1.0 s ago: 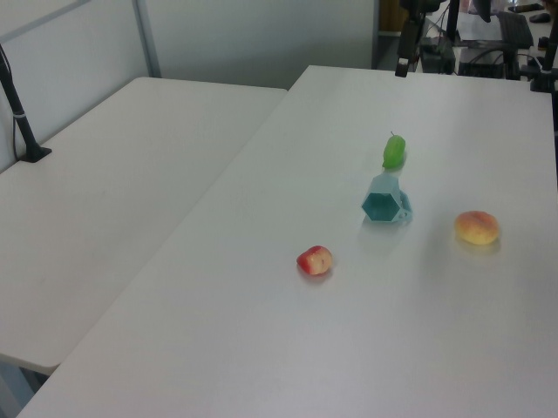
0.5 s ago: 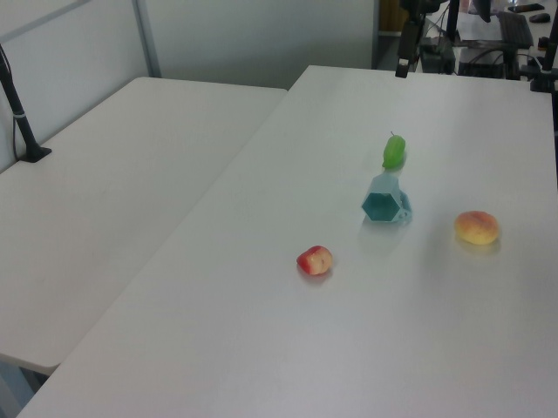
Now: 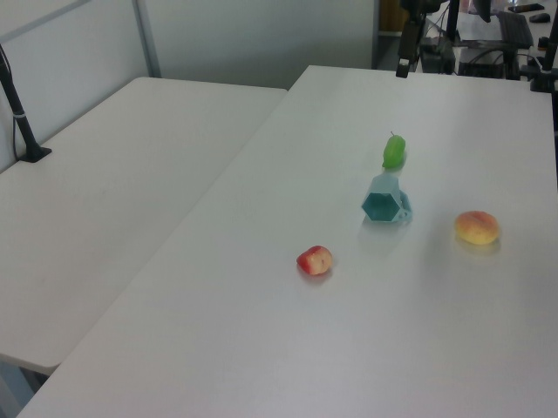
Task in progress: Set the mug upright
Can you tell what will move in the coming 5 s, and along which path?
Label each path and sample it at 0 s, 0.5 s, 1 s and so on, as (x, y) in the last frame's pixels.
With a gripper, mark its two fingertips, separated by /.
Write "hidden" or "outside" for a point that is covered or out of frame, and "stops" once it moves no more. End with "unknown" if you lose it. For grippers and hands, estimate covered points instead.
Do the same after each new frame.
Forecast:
light blue hexagonal mug: (385, 199) (385, 199) (385, 199) (385, 199) (385, 199) (385, 199) (385, 199) (388, 197) (387, 189) (374, 177) (355, 159)
gripper: (407, 64)/(400, 77) (407, 66)/(401, 80) (402, 72)/(399, 90) (391, 89)/(383, 118) (380, 133)/(369, 167) (383, 164)/(373, 199) (387, 167)/(381, 203) (390, 175)/(387, 194) (387, 175)/(386, 178) (374, 168)/(373, 171) (357, 149)/(355, 151)

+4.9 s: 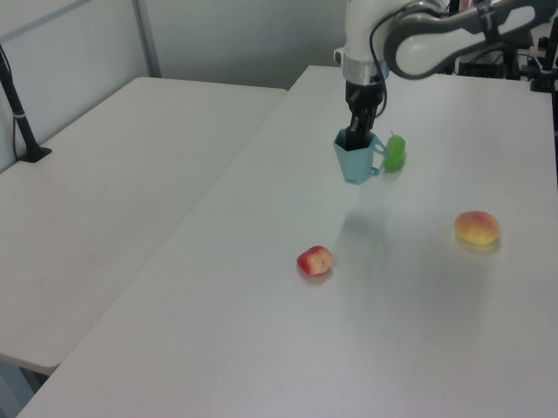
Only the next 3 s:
light blue hexagonal mug: (358, 156) (346, 168) (341, 180) (340, 187) stops
gripper: (360, 152)/(359, 153) (345, 162)/(344, 164) (339, 176)/(338, 178) (341, 172)/(337, 184) (343, 129)/(334, 146) (404, 74)/(387, 88) (430, 55)/(421, 68)

